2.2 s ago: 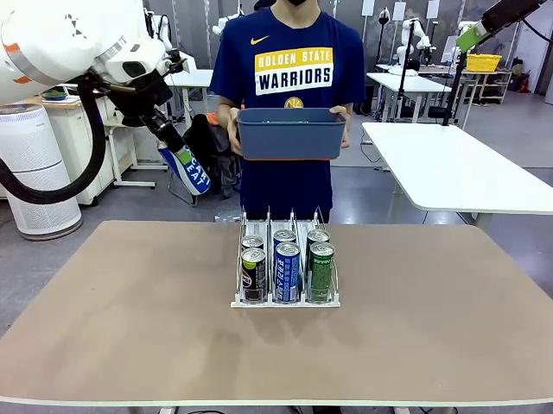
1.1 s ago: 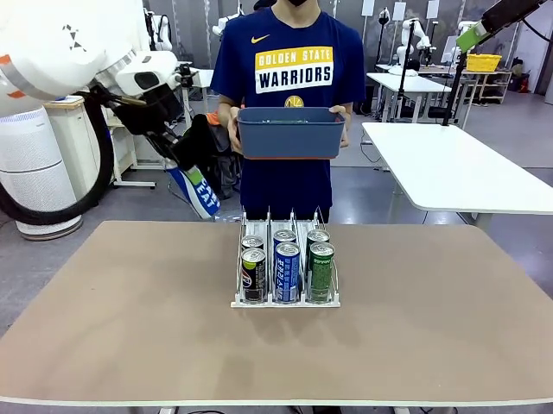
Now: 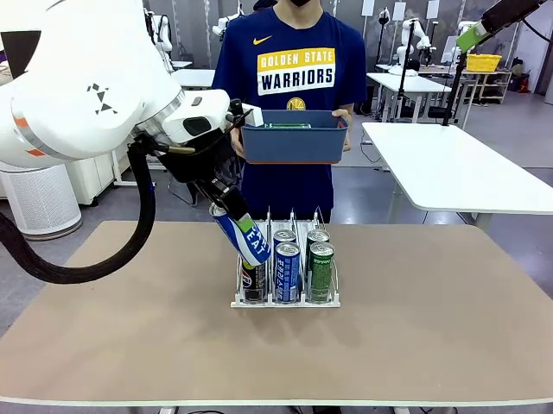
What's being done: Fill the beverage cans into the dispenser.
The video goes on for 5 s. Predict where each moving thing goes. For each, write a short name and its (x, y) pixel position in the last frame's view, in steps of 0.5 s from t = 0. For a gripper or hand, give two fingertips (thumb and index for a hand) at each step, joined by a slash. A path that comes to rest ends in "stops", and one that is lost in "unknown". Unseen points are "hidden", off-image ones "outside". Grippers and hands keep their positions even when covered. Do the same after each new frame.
blue and white Pocari Sweat can: (241, 233) (259, 255) (279, 273) (282, 273) (282, 275) (281, 273) (279, 265) (285, 260) (287, 263) (286, 267) (286, 272)
blue beverage can: (287, 273) (287, 273) (287, 273) (287, 273) (287, 273) (289, 270) (292, 265) (290, 258) (288, 257) stops
blue beverage can: (284, 257) (284, 257) (284, 257) (284, 257) (284, 257) (285, 255) (286, 251) (285, 246) stops
robot's left gripper: (249, 228)/(235, 217) (273, 260)/(259, 246) (288, 274)/(275, 257) (290, 273)/(278, 256) (290, 276)/(278, 258) (289, 274)/(278, 257) (286, 265)/(274, 249) (295, 262)/(283, 246) (298, 262)/(286, 247) (297, 271)/(286, 258) (297, 271)/(283, 252)

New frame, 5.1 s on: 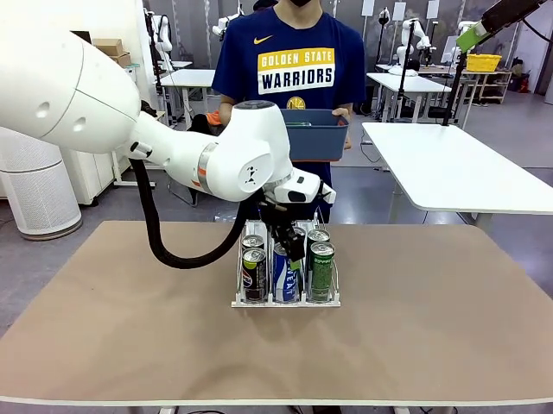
green and white soda can: (289, 131) (289, 131) (289, 131) (289, 130) (289, 131) (289, 131) (289, 131) (289, 130) (289, 130) hidden (299, 121)
hand on the right: (333, 112)/(347, 143) (333, 112)/(347, 143) (333, 111)/(347, 143) (334, 110)/(347, 142) (334, 111)/(348, 143) (334, 112)/(348, 143) (334, 112)/(348, 143) (334, 111)/(347, 142) (334, 111)/(347, 142) (321, 89)/(318, 96) (307, 104)/(302, 117)
robot's left gripper: (298, 269)/(282, 248) (300, 245)/(281, 222) (295, 237)/(273, 212) (298, 238)/(276, 213) (298, 237)/(276, 213) (298, 237)/(276, 212) (297, 234)/(276, 210) (268, 180)/(254, 161) (200, 118)/(191, 101) (173, 82)/(162, 64) (166, 73)/(152, 55)

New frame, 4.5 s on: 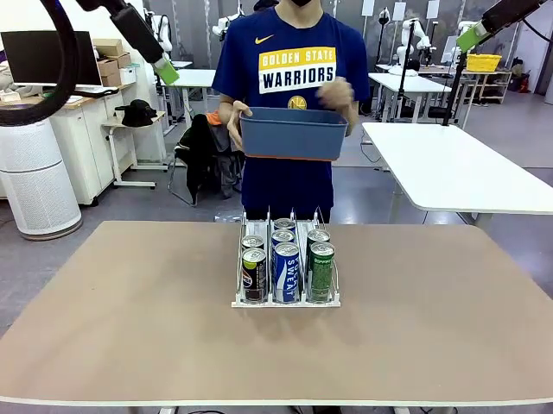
green and white soda can: hidden (299, 121) (309, 85) (371, 68) (373, 89) (377, 106) (385, 114) (388, 119) stops
blue-grey plastic bin: (293, 134) (294, 137) (292, 135) (282, 135) (269, 138) (260, 140) (269, 138) (276, 140) stops
hand on the left: (251, 114)/(241, 143) (252, 117)/(242, 146) (250, 119)/(241, 148) (241, 117)/(229, 145) (229, 119)/(215, 145) (221, 120)/(206, 144) (232, 117)/(215, 142) (239, 118)/(221, 141) stops
hand on the right: (321, 89)/(318, 96) (307, 104)/(302, 117) (317, 83)/(302, 91) (360, 65)/(376, 76) (362, 82)/(379, 98) (366, 97)/(383, 117) (375, 102)/(391, 125) (379, 107)/(394, 131) stops
robot's left gripper: (173, 82)/(162, 64) (166, 73)/(152, 55) stops

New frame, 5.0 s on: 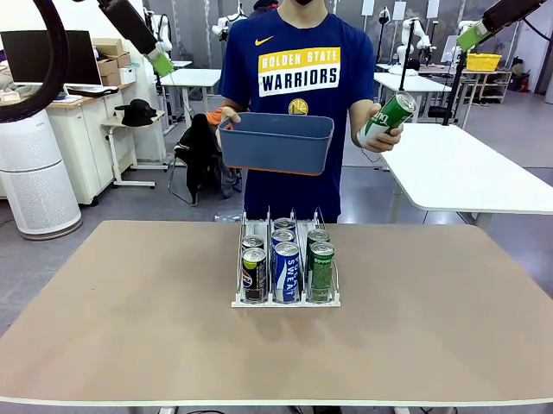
green and white soda can: (386, 119) (386, 120) (386, 120) (387, 120) (388, 121) (390, 122) (391, 124) (392, 125) stops
hand on the right: (378, 105)/(391, 131) (377, 105)/(391, 131) (377, 105)/(391, 131) (379, 105)/(393, 131) (379, 107)/(394, 133) (380, 107)/(395, 134) (381, 107)/(396, 134) (382, 108)/(398, 135) stops
robot's right gripper: (476, 40)/(459, 45) (476, 40)/(459, 45) (469, 51)/(452, 56) (445, 84)/(428, 89) (432, 100)/(416, 105) (420, 101)/(403, 107) (411, 111)/(394, 117) (407, 117)/(390, 121) (406, 116)/(389, 121) (406, 117)/(389, 122) (398, 123)/(393, 124)

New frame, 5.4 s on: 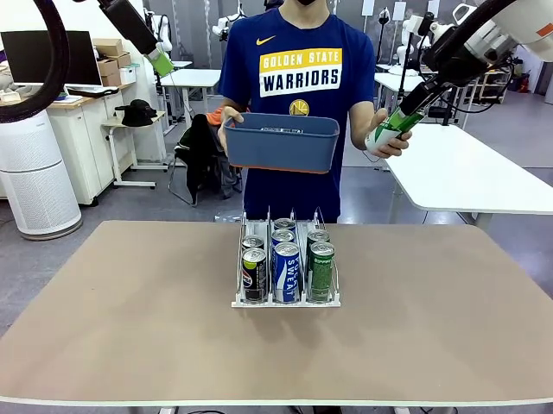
green and white soda can: (394, 129) (394, 129) (394, 129) (394, 129) (393, 130) (393, 130) (392, 134) (399, 153) (407, 205) (404, 234) (400, 246)
blue-grey plastic bin: (282, 143) (282, 142) (281, 140) (279, 140) (270, 140) (263, 140) (272, 137) (280, 134) (284, 134) stops
hand on the left: (242, 120)/(226, 145) (242, 119)/(226, 144) (242, 118)/(225, 143) (240, 119)/(223, 143) (232, 118)/(216, 145) (223, 119)/(209, 147) (230, 117)/(217, 146) (239, 115)/(225, 143) (244, 115)/(230, 143) (246, 115)/(234, 144) (248, 116)/(236, 145)
hand on the right: (385, 110)/(402, 136) (384, 110)/(402, 136) (384, 110)/(402, 136) (384, 106)/(410, 141) (383, 98)/(416, 146) (383, 95)/(413, 143) (347, 106)/(359, 144) (330, 111)/(334, 144) (333, 112)/(336, 144) (335, 113)/(339, 144) (336, 113)/(341, 144)
robot's right gripper: (403, 121)/(393, 125) (403, 120)/(392, 124) (403, 120)/(392, 124) (403, 121)/(392, 125) (403, 122)/(392, 126) (403, 122)/(392, 126) (402, 123)/(391, 127) (406, 143)/(390, 146) (417, 195)/(400, 203) (409, 235)/(394, 246) (403, 237)/(398, 241)

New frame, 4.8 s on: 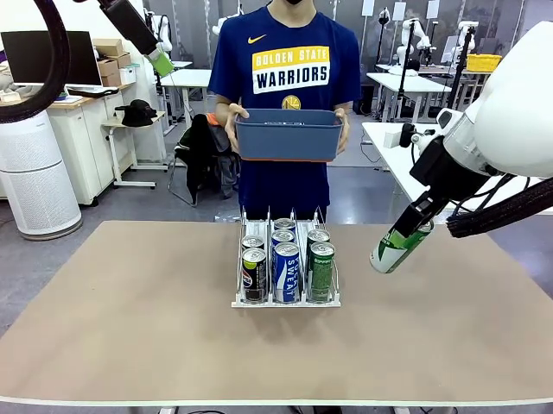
green and white soda can: (402, 245) (397, 247) (360, 262) (343, 274) (343, 273) (338, 268) (333, 264) (328, 263) (325, 270) stops
green soda can: (321, 273) (321, 273) (321, 273) (321, 273) (320, 272) (319, 268) (316, 262) (315, 257) stops
green soda can: (317, 256) (317, 256) (317, 256) (317, 256) (317, 255) (317, 253) (317, 249) (316, 244) stops
robot's right gripper: (409, 233)/(394, 244) (403, 235)/(387, 245) (369, 250)/(350, 260) (352, 266)/(331, 274) (353, 266)/(332, 274) (349, 263)/(328, 270) (342, 257)/(321, 263) (337, 254)/(317, 259) (332, 264)/(313, 269) (334, 260)/(312, 268) (337, 241)/(309, 251)

